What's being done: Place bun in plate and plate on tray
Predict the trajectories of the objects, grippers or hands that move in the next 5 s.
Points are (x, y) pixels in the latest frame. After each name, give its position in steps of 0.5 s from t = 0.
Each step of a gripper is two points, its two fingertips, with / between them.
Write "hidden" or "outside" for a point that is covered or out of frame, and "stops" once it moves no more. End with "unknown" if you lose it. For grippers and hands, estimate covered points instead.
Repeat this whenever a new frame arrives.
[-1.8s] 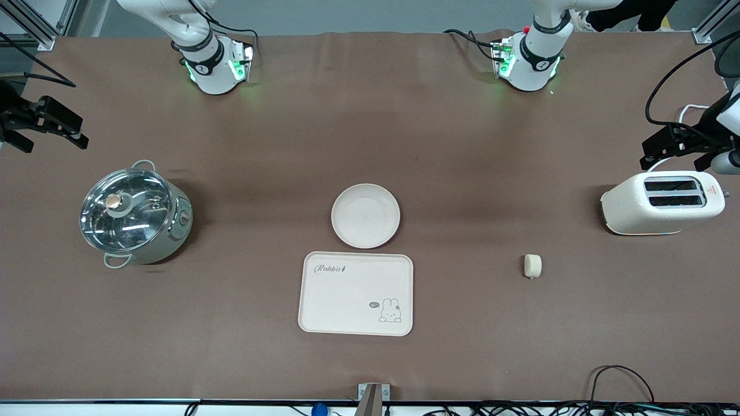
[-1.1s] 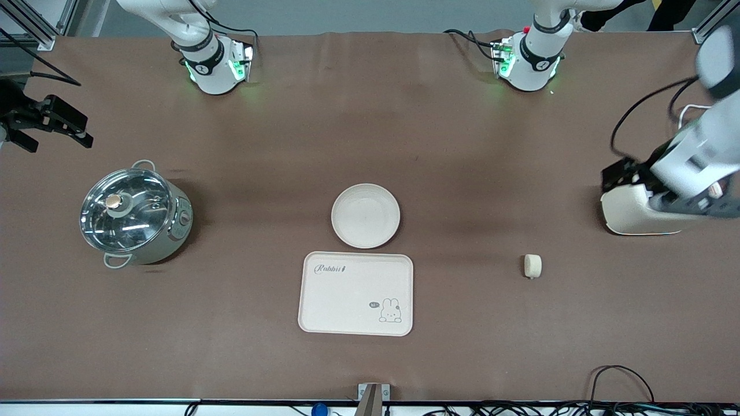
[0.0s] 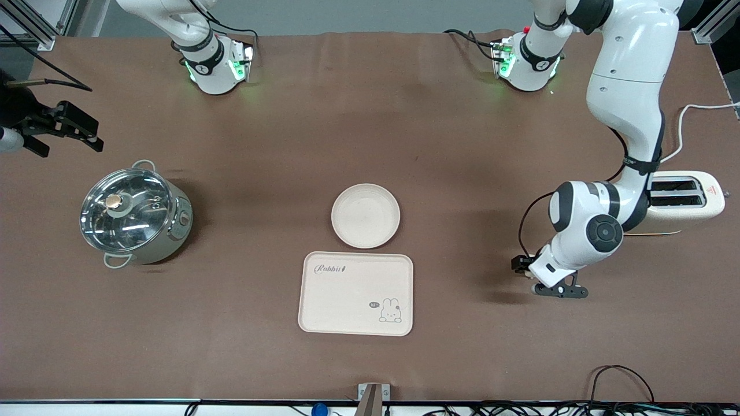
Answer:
small white bun: (532, 266) (503, 267) (481, 268) hidden hidden hidden hidden (369, 209) stops
robot's left gripper: (517, 270)/(545, 272) (518, 270)/(526, 270) (449, 239)/(452, 239) (378, 215)/(381, 214) (360, 219)/(382, 213) (357, 219)/(385, 212) (372, 225)/(402, 219) (484, 251)/(522, 246) (567, 215)/(612, 215) (608, 169)/(657, 168) (599, 153)/(648, 152)
robot's right gripper: (51, 153)/(100, 148) (48, 153)/(98, 149) (47, 158)/(97, 153) (89, 171)/(137, 163) (163, 205)/(201, 195) (189, 215)/(225, 205) (201, 220)/(237, 209) (268, 224)/(298, 216) (307, 225)/(330, 218) (324, 222)/(343, 216) (328, 222)/(342, 219)

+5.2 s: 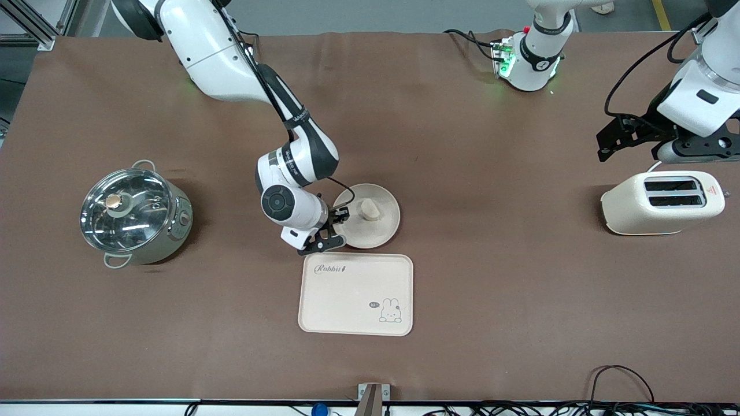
small white bun: (369, 209) (371, 209) (374, 209) (378, 222) (371, 258) (363, 282) (360, 289) stops
round cream plate: (365, 215) (368, 215) (370, 216) (374, 228) (365, 264) (357, 288) (354, 295) stops
robot's left gripper: (602, 157)/(651, 156) (601, 159)/(649, 159) (605, 161)/(654, 161) (605, 160)/(654, 162) (605, 160)/(654, 162) (604, 160)/(653, 162) (607, 160)/(656, 162) (609, 161)/(658, 163) (611, 161)/(660, 163) (612, 162)/(661, 164) (622, 164)/(671, 164)
robot's right gripper: (330, 223)/(341, 220) (334, 222)/(337, 221) (337, 220)/(338, 219) (342, 227)/(343, 227) (330, 261)/(331, 261) (325, 283)/(326, 284) (321, 287)/(323, 287) (315, 288)/(330, 290) (249, 284)/(281, 282) (128, 247)/(168, 240) (65, 176)/(109, 168)

